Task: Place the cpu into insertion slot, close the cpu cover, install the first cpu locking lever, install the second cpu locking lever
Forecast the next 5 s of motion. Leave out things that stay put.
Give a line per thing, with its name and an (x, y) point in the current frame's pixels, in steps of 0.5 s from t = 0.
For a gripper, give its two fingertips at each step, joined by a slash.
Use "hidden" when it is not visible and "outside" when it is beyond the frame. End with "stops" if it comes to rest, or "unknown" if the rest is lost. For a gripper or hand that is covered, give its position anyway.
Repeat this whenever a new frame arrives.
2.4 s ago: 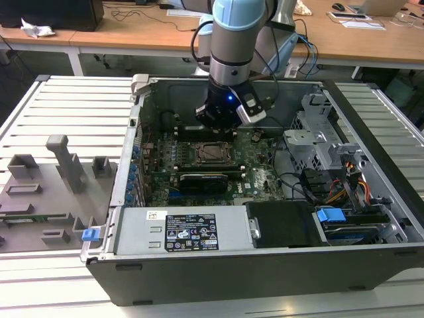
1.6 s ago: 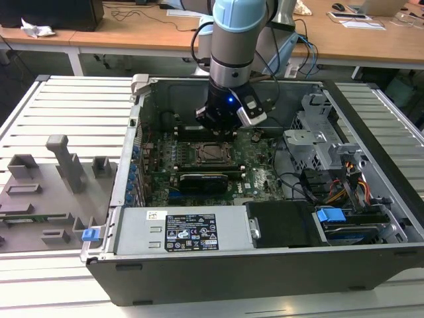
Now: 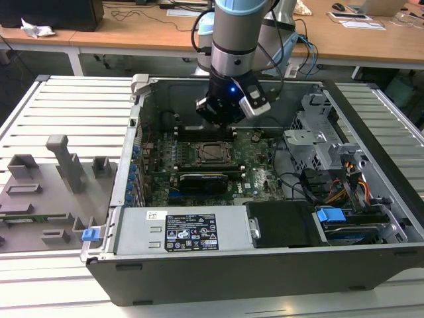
gripper: (221, 135)/(221, 135) (222, 138)/(221, 138) (222, 141)/(222, 141) (223, 140)/(222, 140) (223, 141)/(223, 141) (223, 143)/(223, 143) (224, 145)/(223, 145) (224, 149)/(224, 149) stops

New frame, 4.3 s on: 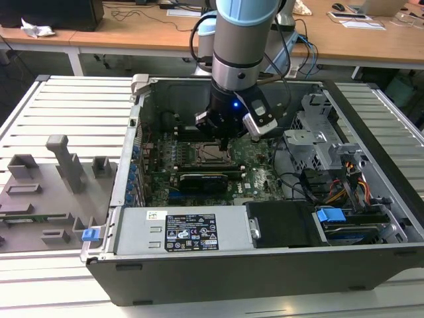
gripper: (223, 150)/(223, 150) (223, 151)/(223, 151) (221, 152)/(220, 152) (216, 154)/(216, 154) (211, 156)/(211, 156) (208, 159)/(207, 159) (206, 159)/(206, 159) (205, 159)/(205, 159) (205, 159)/(204, 160) (203, 162)/(203, 162) (199, 163)/(199, 163)

